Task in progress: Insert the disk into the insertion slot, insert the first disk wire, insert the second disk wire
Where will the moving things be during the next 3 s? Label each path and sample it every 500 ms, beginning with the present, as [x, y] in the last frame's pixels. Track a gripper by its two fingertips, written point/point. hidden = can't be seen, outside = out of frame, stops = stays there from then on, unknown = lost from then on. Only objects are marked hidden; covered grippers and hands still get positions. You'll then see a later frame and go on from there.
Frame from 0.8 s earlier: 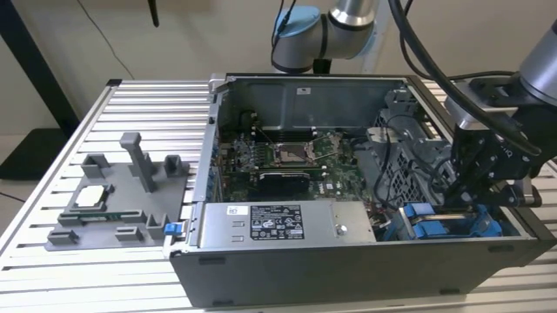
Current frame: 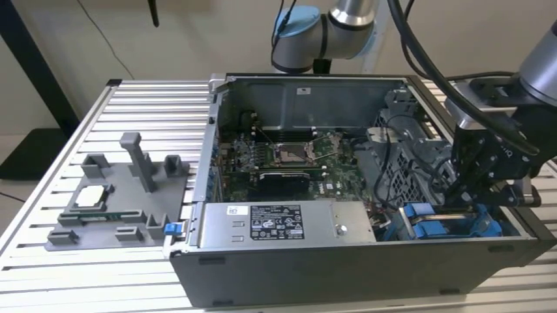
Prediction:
gripper: [452, 201]/[452, 201] [451, 203]/[451, 203] [450, 206]/[450, 206] [442, 176]/[469, 229] [446, 169]/[475, 223] [451, 161]/[481, 216] [458, 150]/[491, 205]

